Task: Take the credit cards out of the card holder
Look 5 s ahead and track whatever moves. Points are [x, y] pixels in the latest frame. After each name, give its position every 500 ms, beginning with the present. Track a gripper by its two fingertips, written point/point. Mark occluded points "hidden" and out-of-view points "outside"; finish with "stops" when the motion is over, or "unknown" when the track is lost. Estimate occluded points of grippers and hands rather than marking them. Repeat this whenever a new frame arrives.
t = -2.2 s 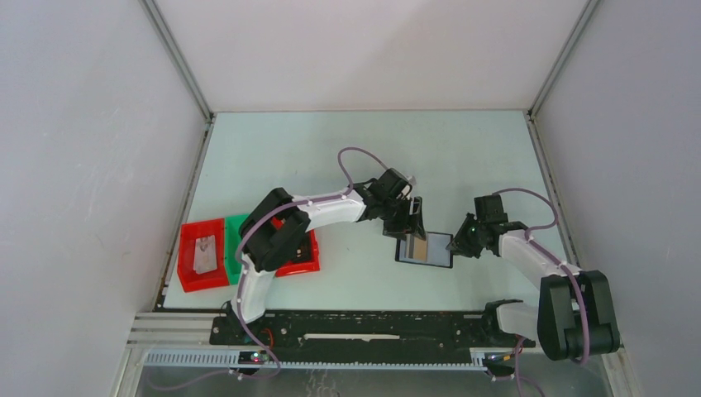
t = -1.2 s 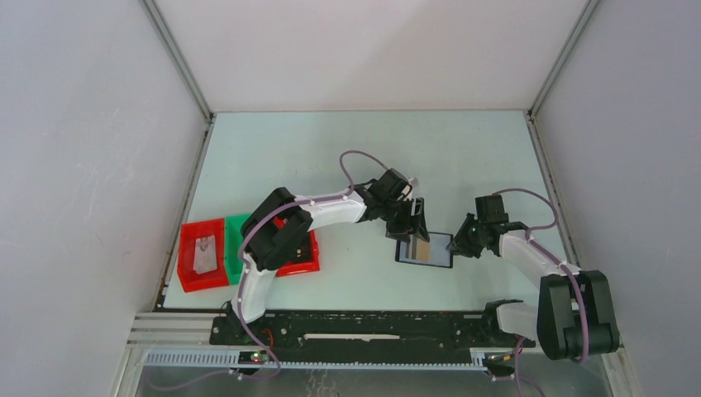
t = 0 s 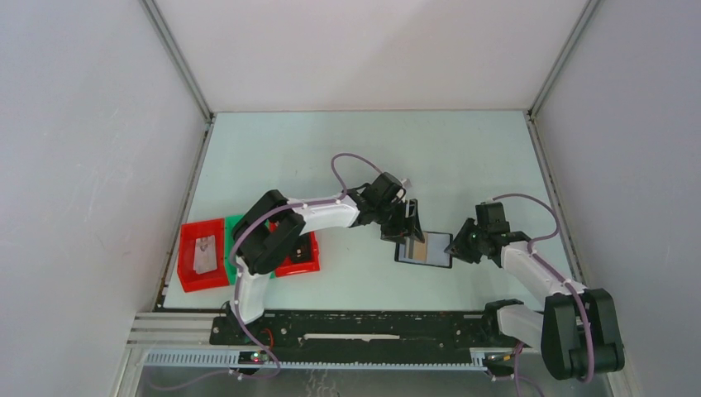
gold credit card: [418, 248] [419, 247] [420, 246] [421, 246] [423, 245] [425, 244] [428, 243] [432, 243] [439, 246] stops
robot's left gripper: [406, 242]/[423, 241] [406, 243]/[423, 241] [407, 243]/[425, 241] [410, 244]/[428, 241] [412, 243]/[429, 241] [417, 240]/[433, 237] [421, 238]/[437, 235] [425, 240]/[441, 236] [439, 240]/[454, 236] [433, 238]/[448, 234] [432, 239]/[447, 234]
robot's right gripper: [447, 250]/[451, 253] [451, 243]/[458, 248] [450, 246]/[457, 251] [449, 245]/[456, 250] [449, 244]/[456, 250] [448, 244]/[455, 249] [448, 244]/[455, 249] [449, 245]/[456, 251] [463, 239]/[470, 246] [460, 239]/[466, 244] [447, 241]/[451, 245]

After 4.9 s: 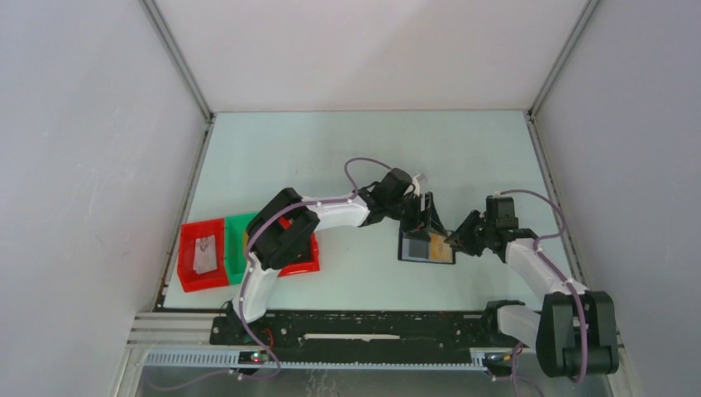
gold credit card: [440, 247] [440, 247] [439, 245] [435, 243] [433, 243] [432, 243] [426, 241] [417, 237] [407, 233] [373, 226] [309, 228]
robot's left gripper: [432, 239]/[446, 234] [429, 244]/[444, 239] [425, 245]/[439, 240] [424, 245]/[433, 242] [424, 244]/[427, 243] [425, 242]/[425, 242] [419, 242]/[419, 242] [407, 236]/[407, 236] [400, 239]/[400, 239] [376, 220]/[376, 220] [299, 227]/[299, 227]
robot's right gripper: [447, 240]/[451, 244] [447, 241]/[451, 245] [445, 240]/[449, 244] [440, 239]/[444, 243] [439, 240]/[442, 243] [439, 240]/[442, 243] [439, 240]/[442, 243] [439, 240]/[442, 243] [431, 227]/[442, 236] [422, 218]/[431, 225] [432, 214]/[441, 224]

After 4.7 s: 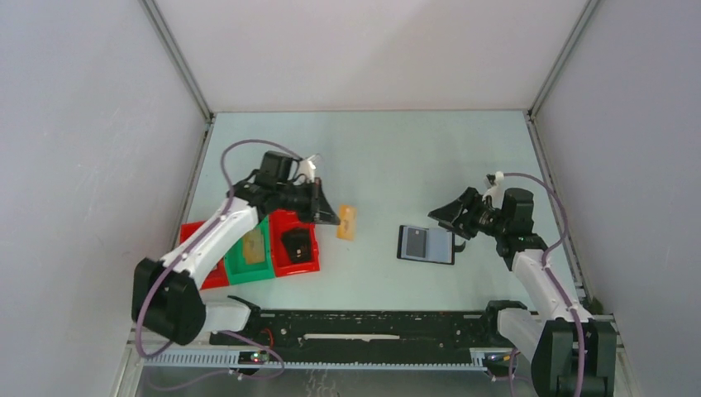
gold credit card: [346, 222] [283, 233] [255, 242] [254, 243] [254, 245] [254, 245] [254, 246] [254, 246] [254, 246] hidden hidden
robot's left gripper: [340, 222]/[340, 222] [273, 229]/[273, 229] [243, 229]/[243, 229] [255, 233]/[255, 233] [257, 235]/[257, 235] [253, 237]/[253, 237] [243, 239]/[251, 237] [243, 211]/[260, 204] [357, 208]/[373, 207] [390, 224]/[404, 222] [401, 227]/[415, 224]
robot's right gripper: [430, 213]/[439, 221] [431, 216]/[440, 226] [429, 216]/[437, 226] [429, 216]/[437, 226] [429, 217]/[437, 227] [429, 217]/[437, 227] [429, 219]/[437, 229] [433, 221]/[445, 231] [431, 238]/[438, 242] [425, 238]/[430, 240] [436, 236]/[440, 239]

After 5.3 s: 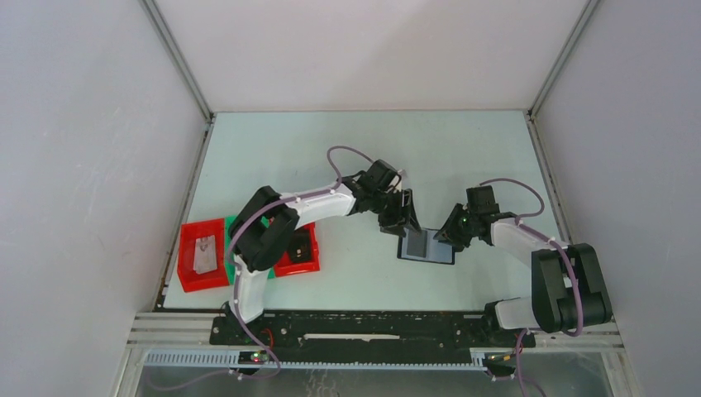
robot's left gripper: [407, 235]/[421, 232] [407, 240]/[422, 237] [410, 240]/[425, 237] [413, 241]/[428, 238] [425, 238]/[438, 234] [412, 241]/[427, 238] [408, 239]/[424, 236] [408, 237]/[423, 235] [403, 237]/[419, 235] stops
robot's right gripper: [436, 237]/[440, 239] [437, 237]/[440, 239] [437, 237]/[441, 239] [437, 237]/[441, 239] [438, 237]/[442, 239] [445, 235]/[450, 239] [450, 241]/[456, 246] [450, 242]/[452, 244] stops

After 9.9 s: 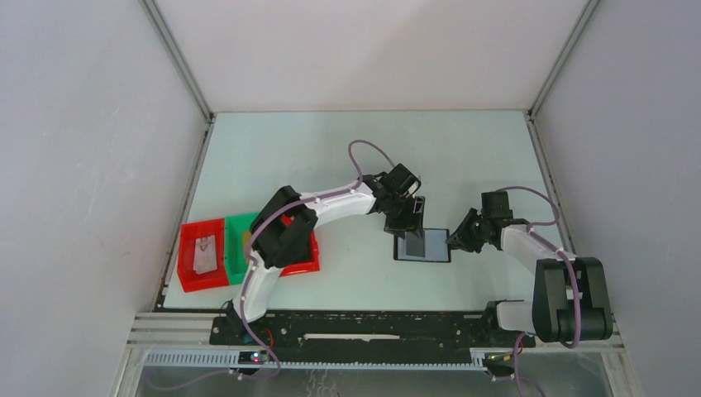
dark grey credit card: [415, 242] [417, 242] [423, 242] [430, 243] stops
robot's left gripper: [406, 237]/[423, 238] [409, 238]/[425, 239] [416, 236]/[432, 236] [427, 241]/[443, 242] [423, 239]/[438, 240] [401, 224]/[418, 224] [421, 241]/[437, 240] [424, 244]/[439, 242] [420, 244]/[435, 242] [416, 245]/[427, 243] [420, 245]/[424, 244]
robot's right gripper: [447, 241]/[450, 243] [447, 241]/[450, 243] [447, 241]/[450, 243] [448, 240]/[451, 243] [450, 237]/[455, 242] [440, 235]/[445, 240] [438, 241]/[443, 245] [439, 241]/[444, 245] [438, 241]/[444, 245] stops

